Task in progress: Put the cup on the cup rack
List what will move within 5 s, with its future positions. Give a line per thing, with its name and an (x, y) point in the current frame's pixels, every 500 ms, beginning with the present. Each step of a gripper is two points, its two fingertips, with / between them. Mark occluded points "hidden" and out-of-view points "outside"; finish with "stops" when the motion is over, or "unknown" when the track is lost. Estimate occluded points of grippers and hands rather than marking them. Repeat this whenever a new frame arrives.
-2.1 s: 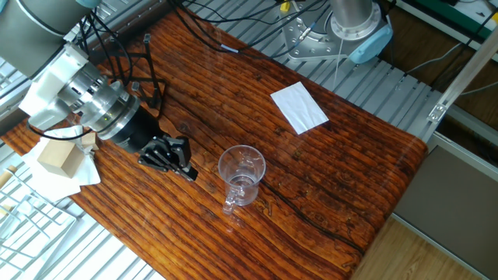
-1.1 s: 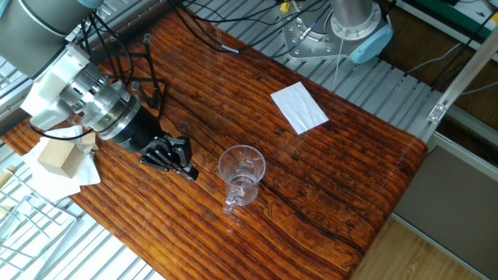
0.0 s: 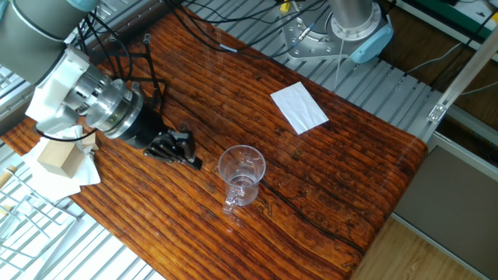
gripper: (199, 163)/(199, 163) (201, 176)/(197, 177) (203, 187)/(197, 188) (206, 190)/(198, 192) (213, 191)/(203, 194) (220, 195)/(209, 198) (219, 194)/(209, 197) (221, 196)/(210, 199) (224, 195)/(213, 198) stops

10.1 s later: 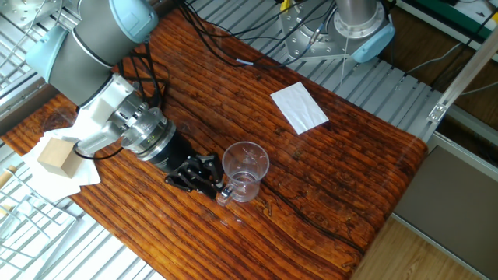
clear plastic cup with handle: (244, 173) (244, 173) (245, 173) (247, 174) (250, 175) (256, 179) (264, 182) (272, 177) (266, 170) (251, 168) (229, 160)
gripper: (227, 191)/(215, 195) (227, 190)/(215, 194) (229, 193)/(215, 198) (232, 198)/(219, 202) (234, 200)/(221, 204) (232, 202)/(230, 202) (239, 197)/(239, 197) (252, 188)/(251, 188) (239, 181)/(239, 182) (215, 178)/(215, 178) (193, 170)/(193, 170)

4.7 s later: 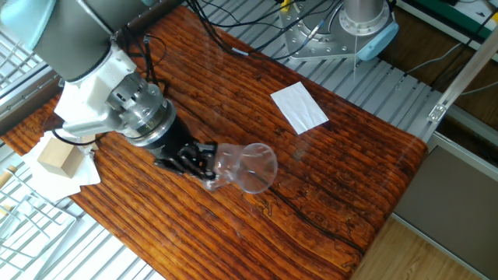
clear plastic cup with handle: (243, 166) (219, 156) (201, 148) (179, 139) (157, 130) (144, 120) (137, 110) (130, 100) (126, 90) (121, 83) (117, 80)
gripper: (211, 178)/(211, 178) (190, 168)/(190, 168) (171, 156)/(171, 156) (146, 147)/(145, 147) (126, 140)/(125, 140) (109, 132)/(109, 132) (111, 129)/(110, 129) (114, 123)/(113, 123) (105, 108)/(104, 108) (108, 99)/(108, 99) (104, 96)/(104, 96)

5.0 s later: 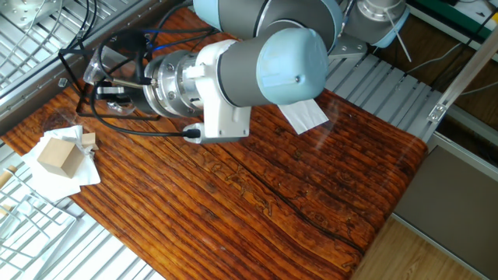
clear plastic cup with handle: (117, 80) (114, 78) (103, 70) (86, 68) (78, 68) (80, 68) (81, 68) (83, 68) stops
gripper: (103, 96)/(103, 96) (100, 95)/(100, 95) (87, 89)/(86, 89) (72, 87)/(71, 87) (65, 90)/(65, 90) (64, 90)/(64, 90) (65, 90)/(64, 90) (66, 90)/(66, 90) (72, 87)/(72, 87) stops

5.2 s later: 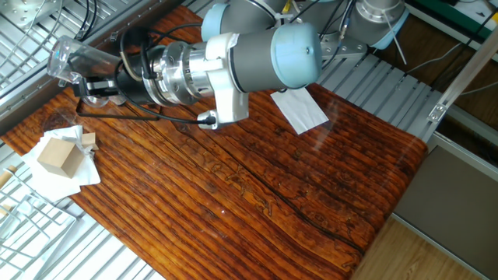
clear plastic cup with handle: (86, 68) (87, 62) (88, 56) (92, 54) (103, 48) (114, 43) (119, 48) (119, 51) (119, 51) (119, 51) (108, 79)
gripper: (71, 89)/(71, 89) (76, 79)/(75, 79) (74, 72)/(74, 72) (82, 68)/(81, 68) (90, 61)/(89, 61) (100, 55)/(99, 55) (105, 57)/(104, 57) (103, 63)/(103, 63) (103, 63)/(103, 63) (103, 63)/(103, 63) (91, 89)/(91, 89)

